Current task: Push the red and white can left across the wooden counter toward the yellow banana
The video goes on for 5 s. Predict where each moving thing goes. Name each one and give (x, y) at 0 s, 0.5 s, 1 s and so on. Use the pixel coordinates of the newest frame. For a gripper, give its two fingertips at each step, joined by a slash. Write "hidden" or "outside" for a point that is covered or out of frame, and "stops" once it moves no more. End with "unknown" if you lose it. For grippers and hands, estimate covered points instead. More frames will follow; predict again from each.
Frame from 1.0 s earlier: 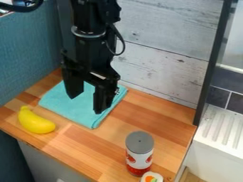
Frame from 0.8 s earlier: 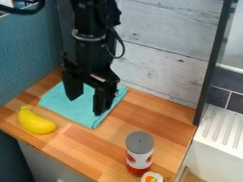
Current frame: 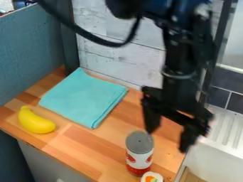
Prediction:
red and white can: (139, 153) (139, 153) (139, 153) (135, 152) (111, 144) (91, 137) (80, 134) (74, 130) stops
black robot gripper: (152, 131)/(184, 151) (186, 151)/(220, 171) (183, 168)/(217, 181) (159, 164)/(191, 180) (130, 154)/(159, 168) (104, 144)/(129, 157) (91, 140)/(114, 151) (82, 123)/(103, 135) (81, 115)/(103, 128) (89, 111)/(113, 127) (98, 108)/(123, 126)

